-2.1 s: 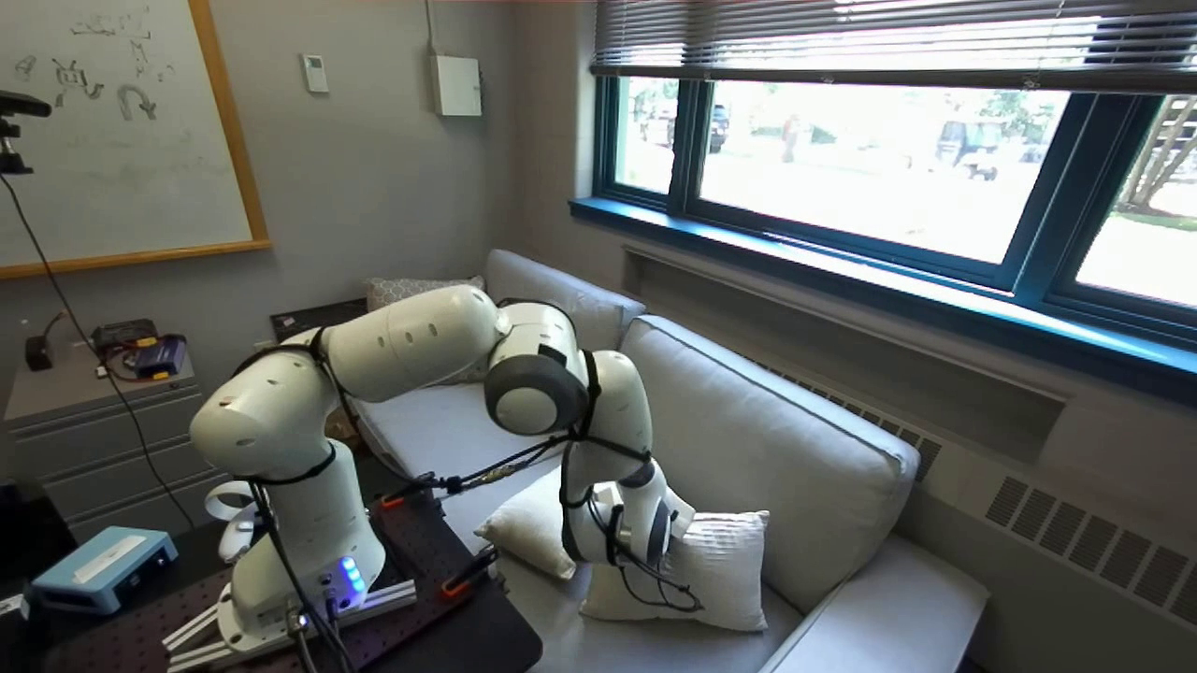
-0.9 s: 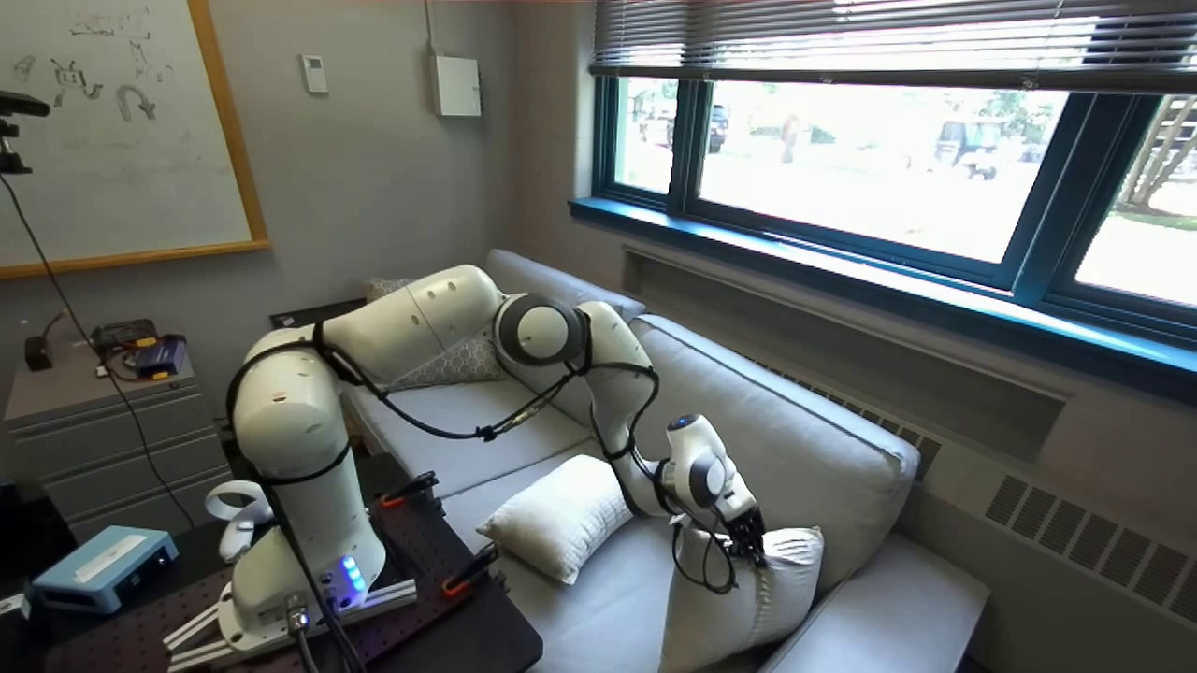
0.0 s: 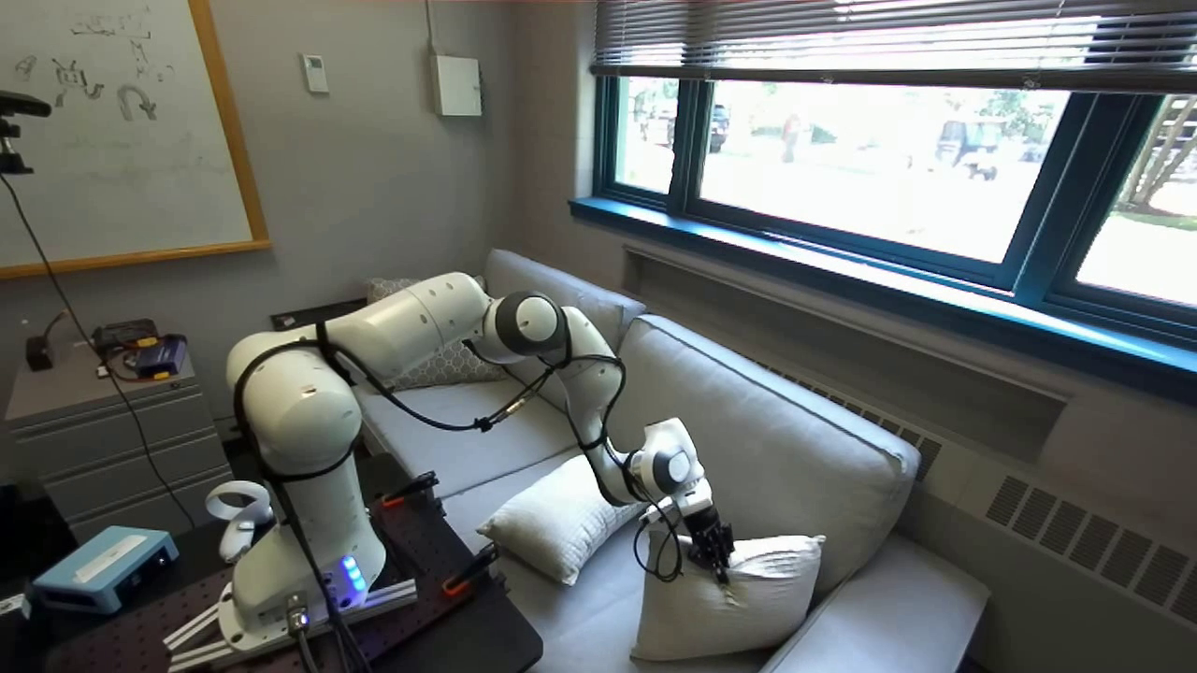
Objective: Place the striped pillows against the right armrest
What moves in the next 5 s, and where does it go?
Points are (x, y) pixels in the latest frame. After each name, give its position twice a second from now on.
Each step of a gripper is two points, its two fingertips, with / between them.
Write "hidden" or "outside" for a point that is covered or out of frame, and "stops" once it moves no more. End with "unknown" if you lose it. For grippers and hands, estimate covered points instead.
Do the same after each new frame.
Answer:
white striped pillow: (726, 600) (738, 627) (743, 637) stops
gripper: (727, 581)/(729, 579) (751, 669)/(754, 666) outside outside/(768, 661) (745, 614)/(768, 595) (691, 514)/(703, 492) (635, 455)/(639, 433) (581, 433)/(580, 410) (546, 438)/(541, 417) (543, 443)/(535, 424) (566, 456)/(555, 438)

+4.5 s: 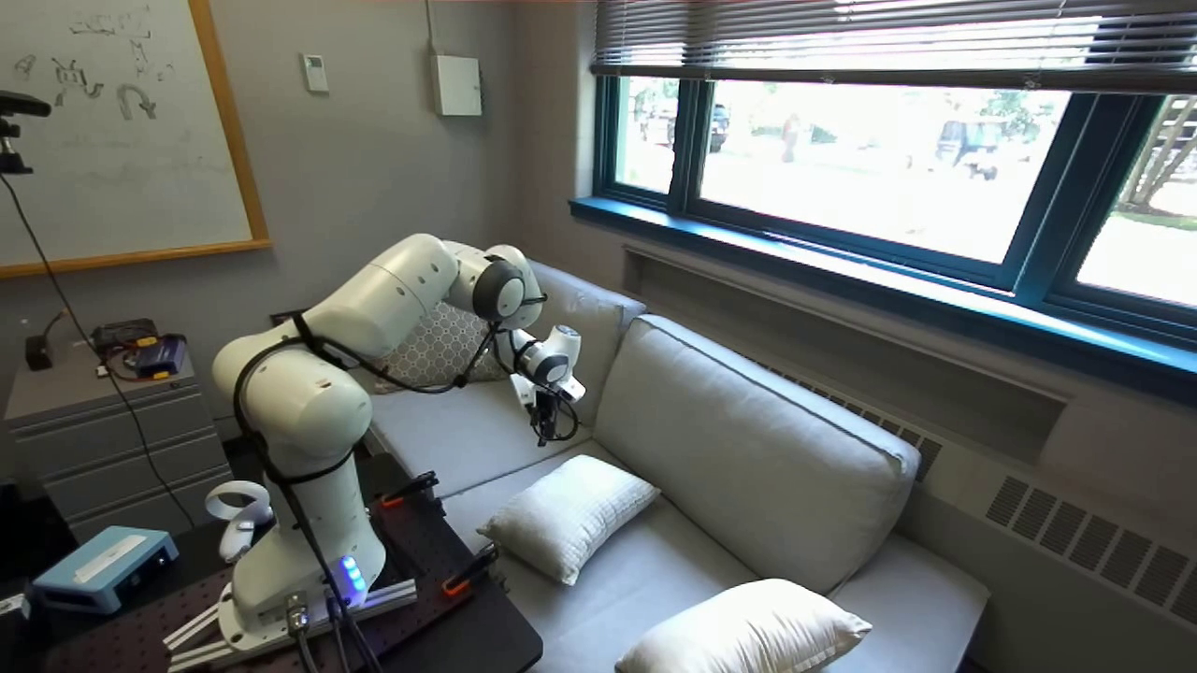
white striped pillow: (567, 516) (567, 516) (567, 516) (567, 516) (576, 518) (581, 517) (586, 507) (593, 490) (589, 490) (642, 529) (624, 506)
gripper: (543, 444)/(535, 424) (564, 455)/(553, 436) (573, 466)/(556, 456) (564, 473)/(545, 468) (587, 482)/(574, 481) (590, 486)/(586, 484) (603, 470)/(602, 467) (605, 460)/(604, 457) (601, 471)/(600, 467) (649, 512)/(649, 507) (638, 483)/(638, 479)

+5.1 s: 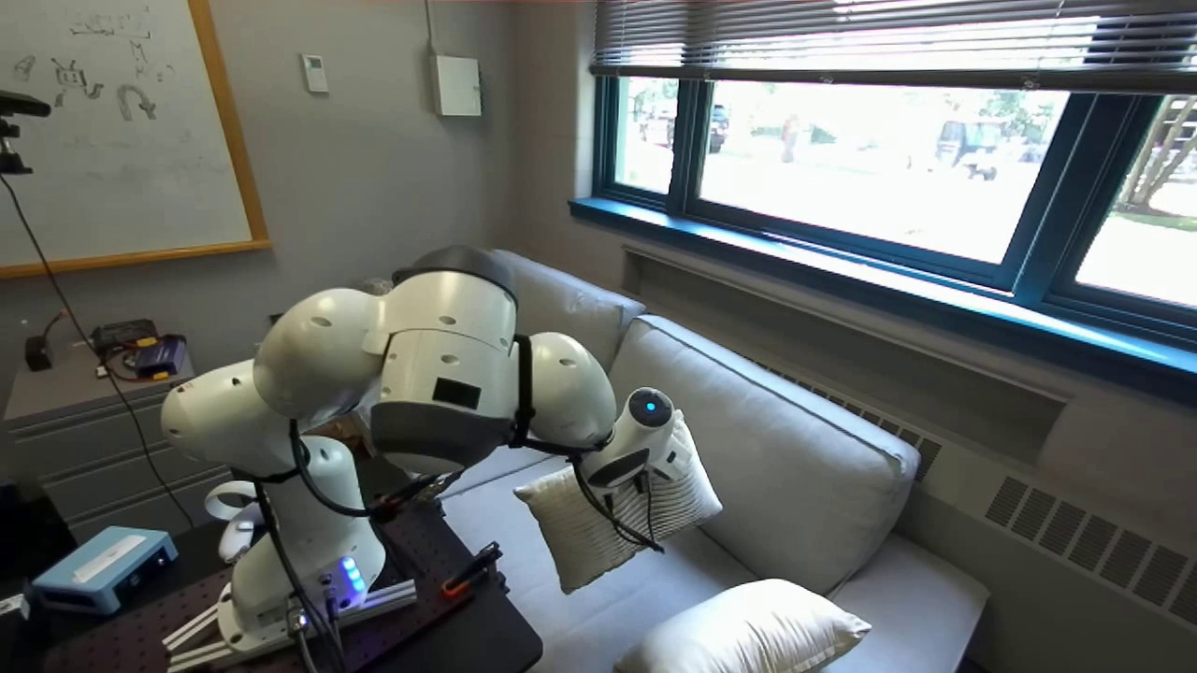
white striped pillow: (619, 501) (635, 529) (659, 553) (700, 563) (717, 564) (688, 558) (675, 542) stops
gripper: (634, 480)/(633, 475) (643, 499)/(642, 495) (674, 514)/(672, 510) (727, 543)/(726, 539) (792, 600)/(791, 594) (847, 653)/(850, 620) (857, 650)/(877, 607) (799, 583)/(815, 546) (703, 494)/(711, 463) (633, 447)/(638, 419) (599, 439)/(607, 412)

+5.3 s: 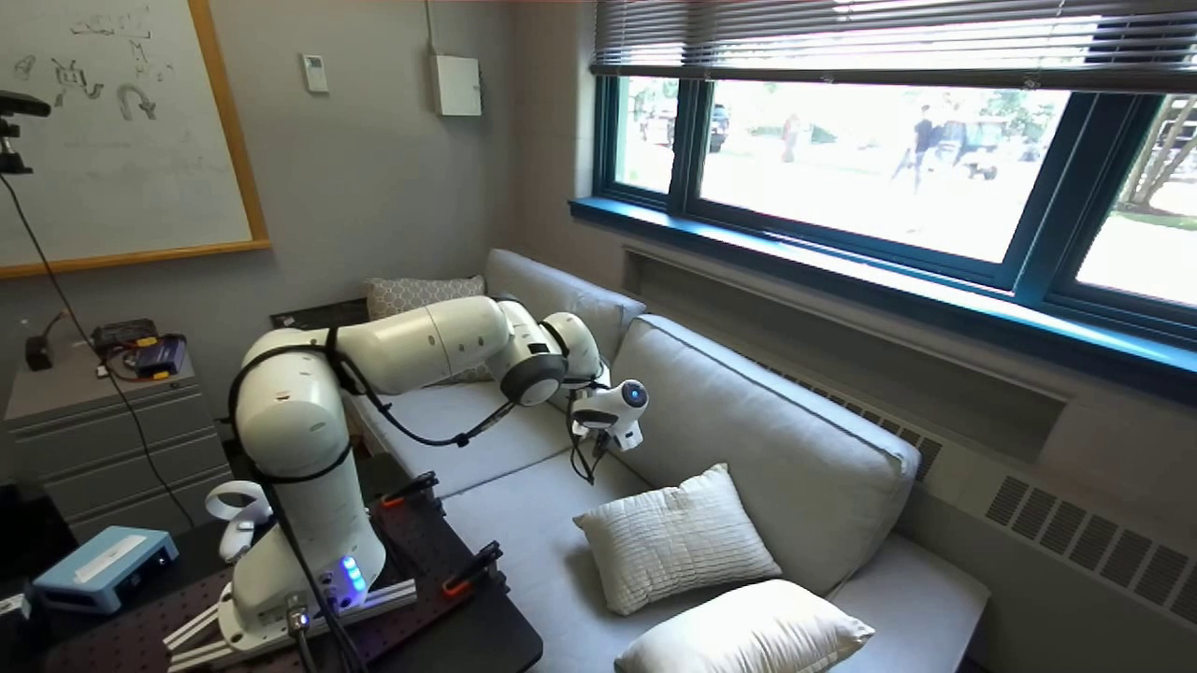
white striped pillow: (675, 542) (675, 542) (675, 542) (675, 543) (677, 547) (679, 555) (673, 550) (665, 542) (658, 550) (654, 584) (656, 590)
gripper: (595, 452)/(603, 426) (588, 470)/(592, 447) (594, 489)/(596, 472) (616, 511)/(620, 502) (627, 518)/(631, 516) (634, 544)/(634, 544) (636, 544)/(636, 542) (622, 518)/(621, 515) (632, 518)/(632, 515) (633, 585)/(633, 581) (634, 601)/(635, 583)

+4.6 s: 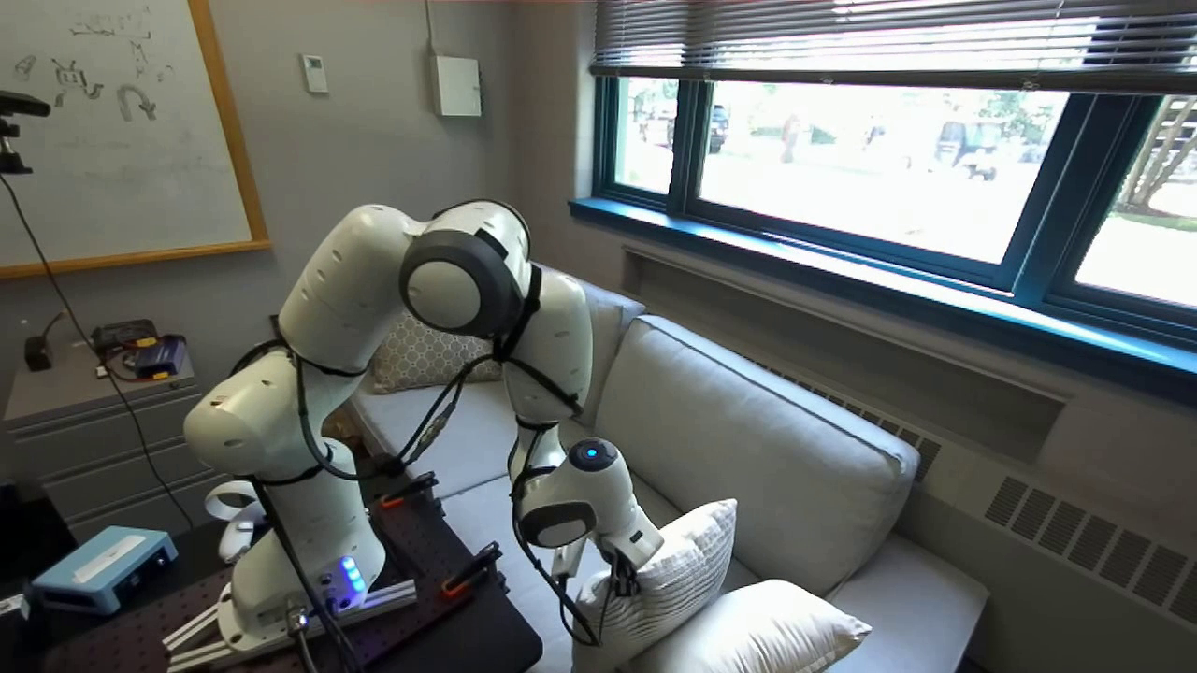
white striped pillow: (653, 591) (657, 590) (650, 590) (593, 541) (600, 557) (603, 560) (604, 562) (604, 563) (606, 564) (617, 571) (633, 581)
gripper: (633, 592)/(633, 588) (635, 602)/(637, 580) (676, 613)/(684, 571) (708, 554)/(715, 520) (658, 505)/(660, 476) (609, 464)/(605, 435) (574, 480)/(568, 453) (583, 495)/(569, 479) (595, 502)/(578, 499) (631, 504)/(618, 513) (648, 512)/(645, 516)

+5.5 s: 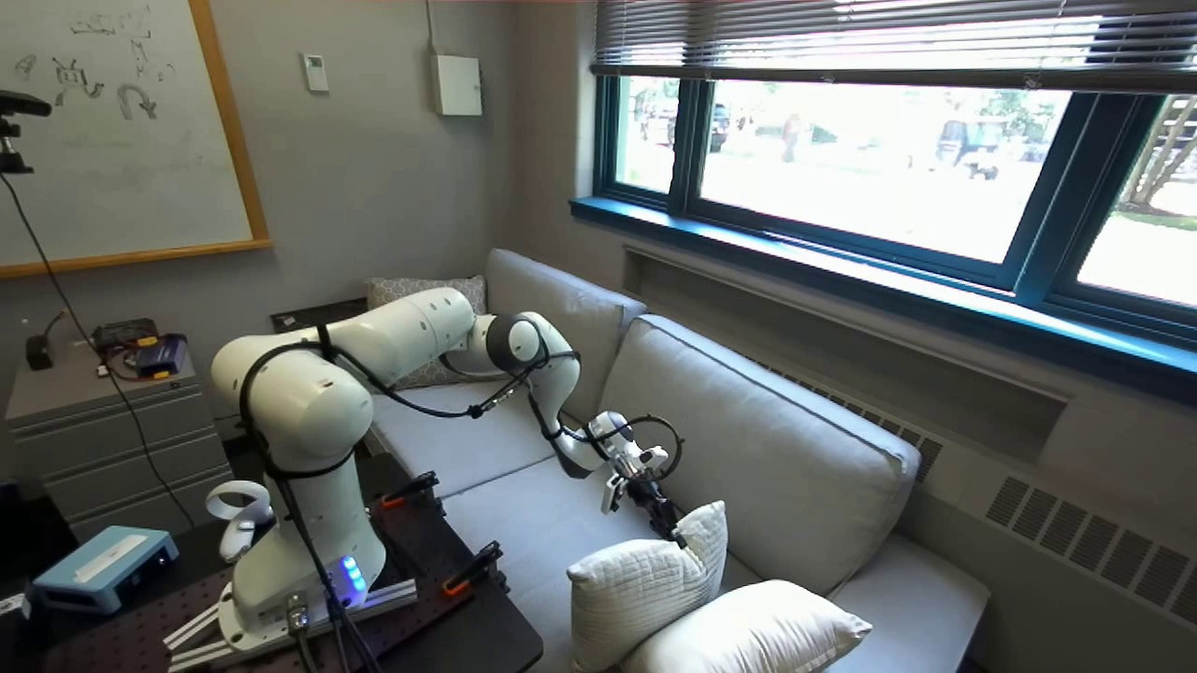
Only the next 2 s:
white striped pillow: (647, 591) (666, 598) (681, 594) (686, 604) (685, 609)
gripper: (684, 544)/(684, 545) (721, 586)/(720, 587) (741, 596)/(742, 595) (747, 616)/(748, 615) (745, 632)/(757, 625)

